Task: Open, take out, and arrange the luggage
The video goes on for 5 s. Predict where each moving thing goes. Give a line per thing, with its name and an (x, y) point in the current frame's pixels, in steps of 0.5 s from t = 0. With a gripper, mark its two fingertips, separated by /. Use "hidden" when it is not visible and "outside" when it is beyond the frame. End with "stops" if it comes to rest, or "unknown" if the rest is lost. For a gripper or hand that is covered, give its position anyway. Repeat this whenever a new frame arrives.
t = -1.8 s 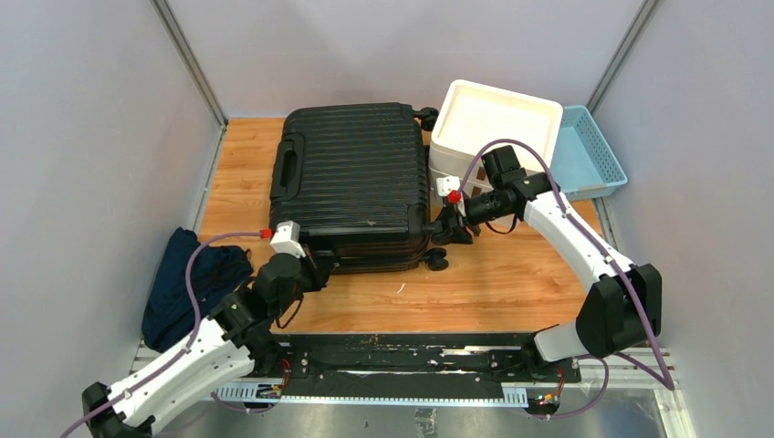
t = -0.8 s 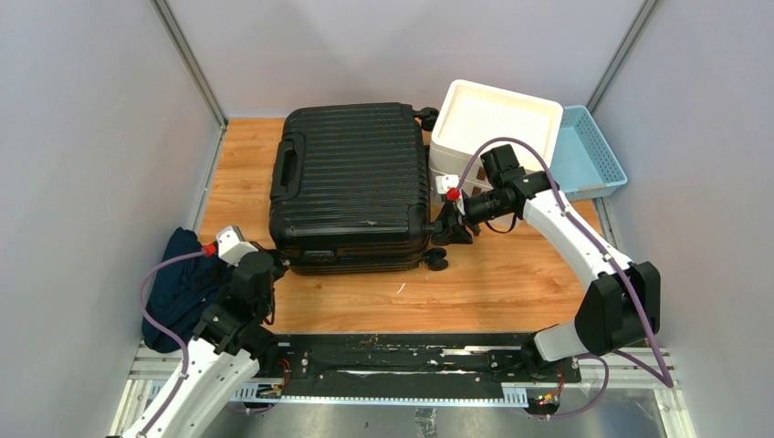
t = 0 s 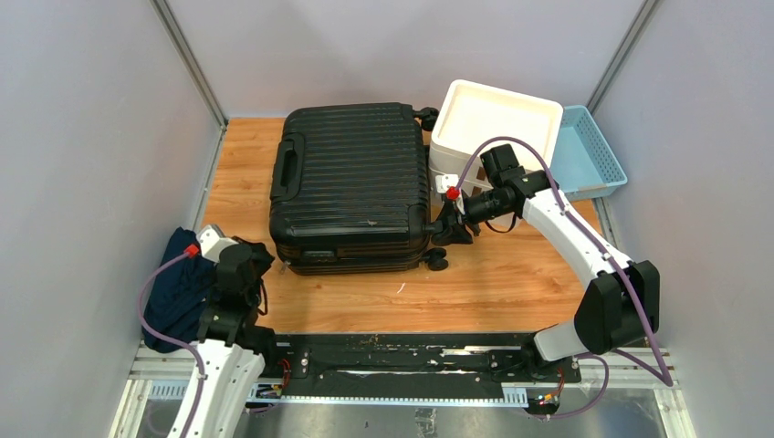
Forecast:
robot's left gripper: (257, 246)/(259, 243) (237, 222)/(268, 207) (256, 180)/(292, 174) (254, 167)/(287, 158) (264, 163)/(293, 154) (261, 160)/(291, 154) (262, 163)/(292, 157) (267, 166)/(296, 159) (259, 161)/(286, 153) (268, 171)/(276, 169) (267, 184)/(273, 181)
robot's right gripper: (438, 242)/(436, 226) (438, 243)/(436, 227) (442, 253)/(439, 230) (445, 257)/(441, 229) (444, 263)/(438, 236) (448, 271)/(441, 244) (450, 274)/(442, 246) (450, 274)/(442, 247) (449, 274)/(441, 247) (449, 275)/(441, 248) (456, 263)/(451, 235)

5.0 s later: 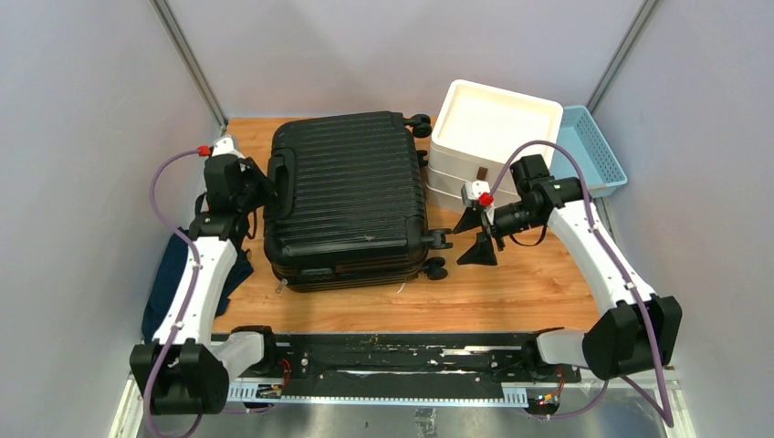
white drawer unit: (492, 154) (492, 154) (492, 154) (492, 154) (492, 154) (492, 154) (496, 157) (522, 180) (541, 195) stops
robot's left gripper: (267, 185)/(273, 182) (273, 198)/(273, 198) (268, 197)/(268, 197) (270, 196)/(282, 194) (268, 219)/(287, 218) (273, 231)/(292, 231) (275, 235)/(294, 235) stops
robot's right gripper: (456, 261)/(452, 234) (425, 275)/(423, 269) (427, 256)/(427, 251) (455, 211)/(458, 206) (455, 217)/(462, 187) (480, 166)/(494, 141) (489, 160)/(491, 156) (505, 189)/(508, 186) (564, 208)/(565, 208) (558, 213)/(580, 199) (511, 206)/(525, 187)

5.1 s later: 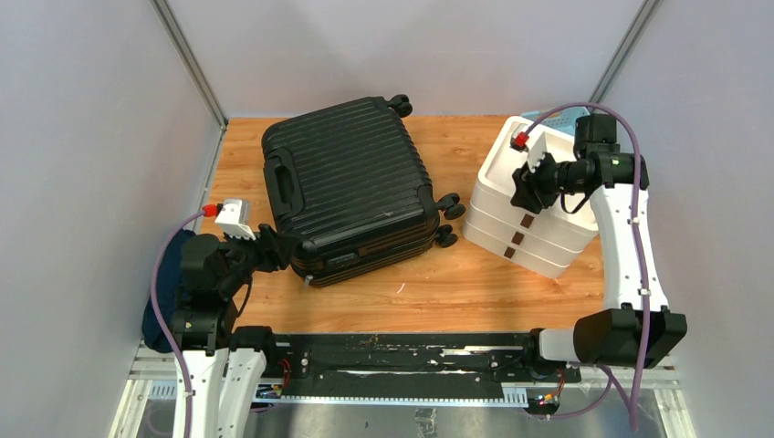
white drawer unit: (543, 196) (550, 198) (563, 203) (568, 202) (570, 202) (583, 207) stops
robot's left gripper: (278, 235)/(298, 236) (279, 235)/(298, 236) (280, 235)/(299, 237) (280, 234)/(299, 236) (280, 233)/(299, 235) (280, 232)/(300, 234) (279, 224)/(299, 226) (263, 207)/(281, 203) (253, 208)/(261, 204) (261, 209)/(270, 205) (274, 206)/(281, 203)
robot's right gripper: (511, 202)/(519, 190) (523, 201)/(526, 197) (557, 213)/(557, 213) (545, 220)/(564, 204) (528, 199)/(530, 196) (556, 206)/(556, 206) (541, 195)/(552, 186) (434, 221)/(434, 209) (415, 237)/(415, 228) (434, 214)/(434, 186) (442, 220)/(436, 198)

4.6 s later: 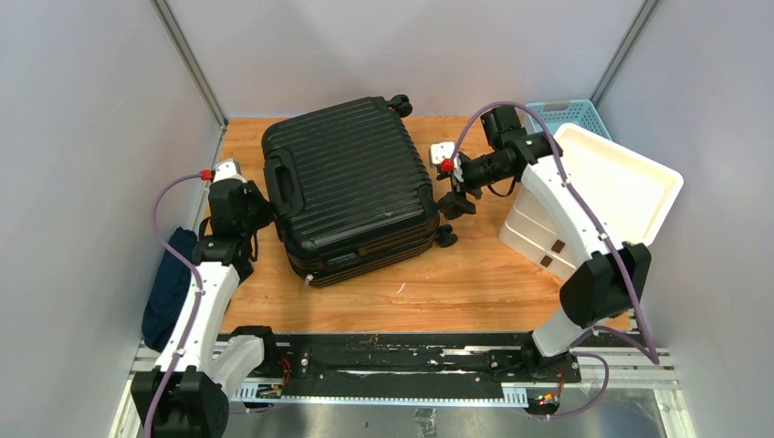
black hard-shell suitcase: (351, 191) (360, 186) (369, 180) (378, 175) (386, 171) stops
robot's left gripper: (262, 208)/(271, 204) (278, 206)/(286, 203) (299, 199)/(306, 197) (283, 206)/(301, 204) (307, 227)/(330, 231) (332, 251)/(358, 264) (309, 246)/(340, 259) (318, 257)/(348, 269) (324, 253)/(345, 262) (324, 249)/(342, 256) (327, 248)/(341, 253)
robot's right gripper: (439, 211)/(436, 182) (443, 218)/(439, 203) (460, 212)/(459, 196) (462, 208)/(465, 179) (453, 246)/(450, 208) (452, 275)/(446, 239) (433, 284)/(422, 252) (429, 304)/(414, 275) (434, 295)/(421, 266) stops

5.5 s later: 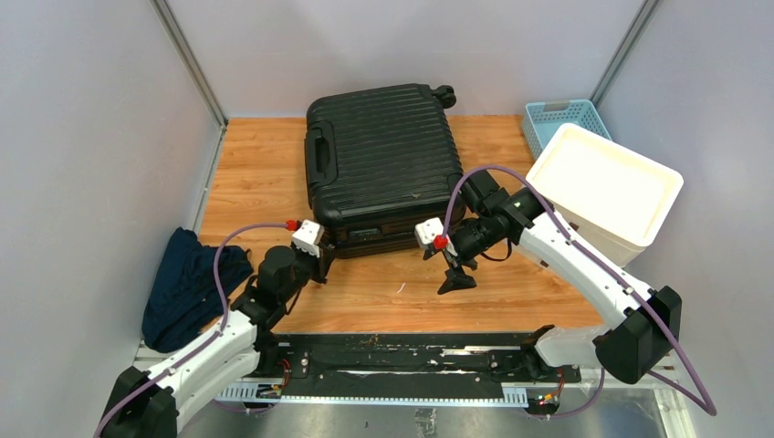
black hard-shell suitcase: (386, 171) (382, 172) (377, 175) (373, 177) stops
robot's left gripper: (334, 251)/(335, 252) (324, 253)/(324, 253) (320, 258)/(320, 258) (320, 259)/(320, 259) (319, 259)/(320, 259) (320, 261)/(320, 261) (320, 266)/(321, 266) (319, 268)/(320, 268) (322, 271)/(322, 270) (316, 267)/(316, 267) (322, 269)/(322, 269)
robot's right gripper: (438, 292)/(424, 261) (438, 293)/(424, 261) (460, 239)/(457, 202) (458, 223)/(455, 193) (459, 214)/(457, 200) (465, 212)/(464, 197) (467, 214)/(466, 199) (465, 214)/(463, 199) (467, 216)/(466, 202) (463, 214)/(463, 200) (468, 212)/(469, 197)

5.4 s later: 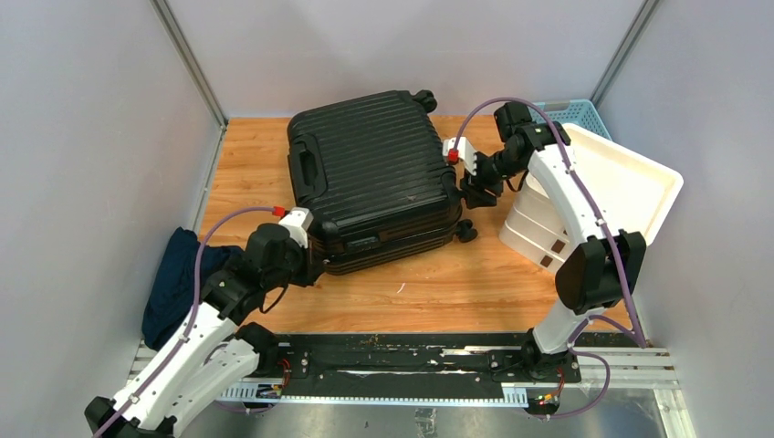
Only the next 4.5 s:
black hard-shell suitcase: (374, 182) (374, 180) (384, 171) (388, 168) (388, 168) (388, 168) (388, 168) (368, 183) (373, 176) (381, 171)
robot's left gripper: (322, 266)/(323, 266) (320, 265)/(322, 265) (292, 253)/(316, 253) (307, 211)/(337, 217) (297, 162)/(318, 152) (306, 158)/(321, 149) (313, 160)/(320, 157) (295, 191)/(301, 185) (316, 187)/(321, 182) (316, 190)/(346, 186)
robot's right gripper: (469, 204)/(470, 187) (467, 204)/(468, 187) (478, 196)/(480, 179) (473, 184)/(479, 155) (451, 211)/(457, 177) (441, 232)/(445, 198) (441, 232)/(443, 198) (433, 242)/(434, 216) (442, 213)/(452, 204) (431, 229)/(439, 208)

